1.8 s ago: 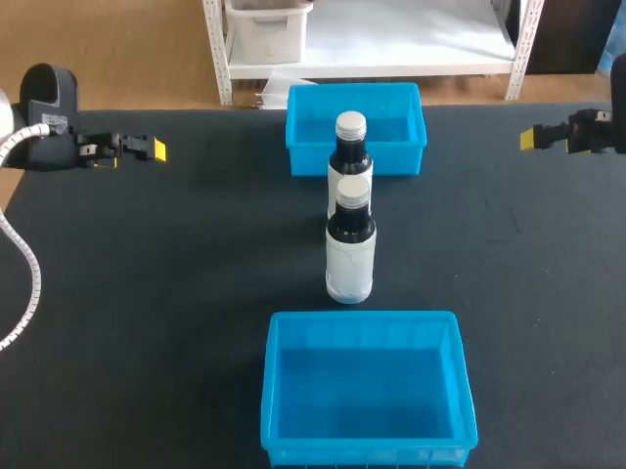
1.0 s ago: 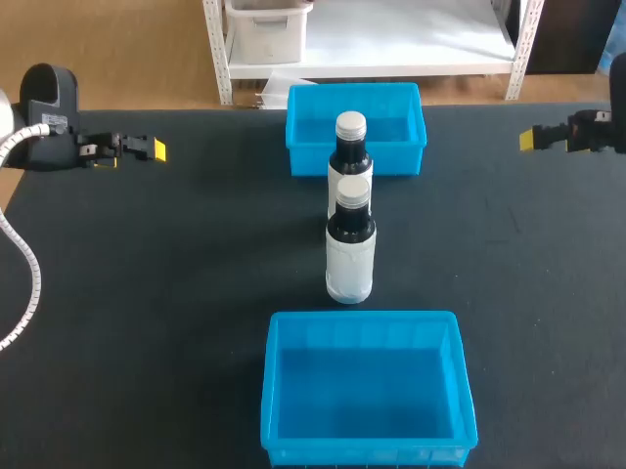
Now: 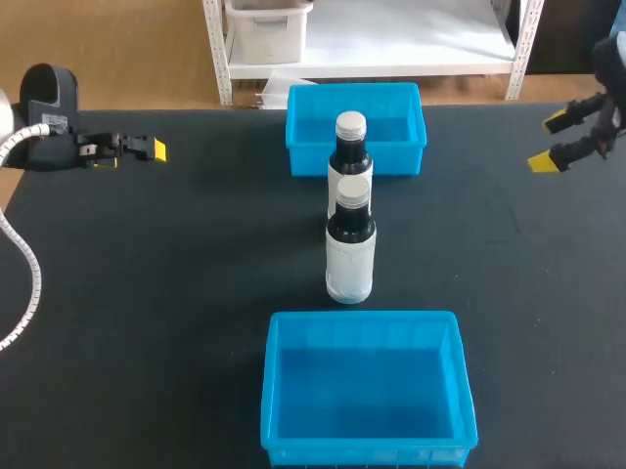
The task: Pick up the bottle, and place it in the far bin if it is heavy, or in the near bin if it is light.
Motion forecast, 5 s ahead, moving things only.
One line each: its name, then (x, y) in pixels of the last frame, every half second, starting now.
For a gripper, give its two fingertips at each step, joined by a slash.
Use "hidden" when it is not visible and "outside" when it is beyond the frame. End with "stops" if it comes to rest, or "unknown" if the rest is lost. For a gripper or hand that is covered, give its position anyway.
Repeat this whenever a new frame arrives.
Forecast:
dark bottle with white label: (350, 242) (350, 242) (350, 242) (350, 242) (350, 242) (350, 242) (350, 242) (350, 242) (350, 243) (351, 237) (354, 209)
robot's right gripper: (533, 165)/(548, 131) (508, 194)/(500, 149) (456, 224)/(449, 174) (406, 233)/(398, 183) (379, 236)/(369, 187) (358, 239)/(351, 191) (345, 239)/(340, 193) (341, 234)/(338, 196) (341, 231)/(339, 202) (340, 224)/(339, 202) (346, 193)/(344, 168)

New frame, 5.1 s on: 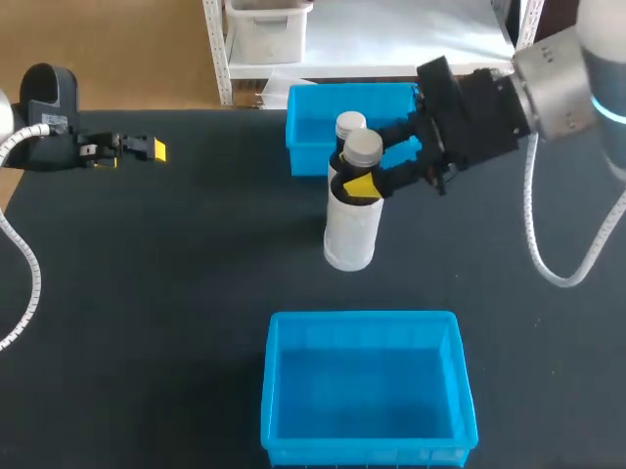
dark bottle with white label: (355, 202) (350, 230) (340, 299) (323, 326) (321, 331) (324, 335) stops
robot's right gripper: (346, 187)/(343, 162) (342, 215)/(335, 186) (333, 286)/(323, 255) (314, 314)/(303, 285) (312, 319)/(301, 291) (314, 324)/(303, 296) (313, 327)/(301, 300) (337, 333)/(314, 277) (406, 261)/(397, 210) (418, 190)/(419, 147) (383, 164)/(385, 126)

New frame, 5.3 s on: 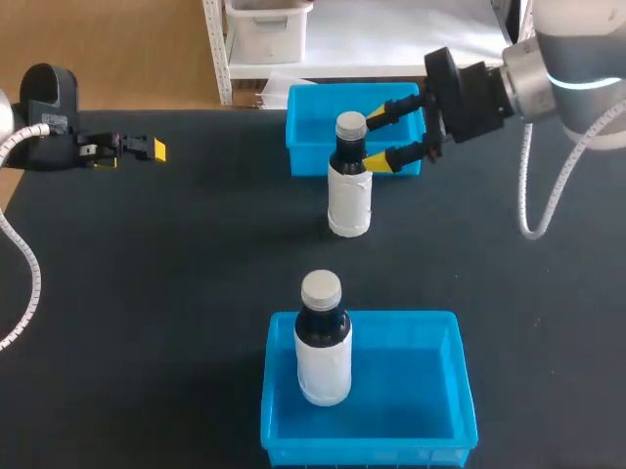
dark bottle with white label: (350, 177) (350, 177) (350, 177) (350, 177) (349, 176) (355, 173) (386, 161) (413, 165) (421, 240) (420, 309) (415, 332)
robot's right gripper: (365, 164)/(366, 127) (342, 167)/(341, 129) (339, 164)/(339, 130) (340, 164)/(339, 133) (342, 158)/(341, 138) (342, 152)/(341, 135) (369, 118)/(367, 100) (413, 137)/(407, 116) (414, 227)/(404, 201) (416, 293)/(409, 263) (410, 319)/(402, 290)

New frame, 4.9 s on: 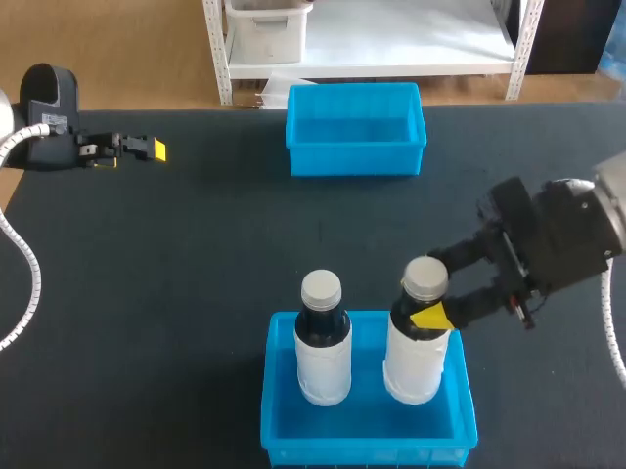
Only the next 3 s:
dark bottle with white label: (418, 332) (405, 329) (401, 330) (403, 334) stops
robot's right gripper: (413, 317)/(405, 288) (401, 316)/(392, 287) (397, 317)/(388, 289) (399, 321)/(391, 293) (401, 322)/(393, 295) (414, 332)/(397, 273) (485, 272)/(480, 218)

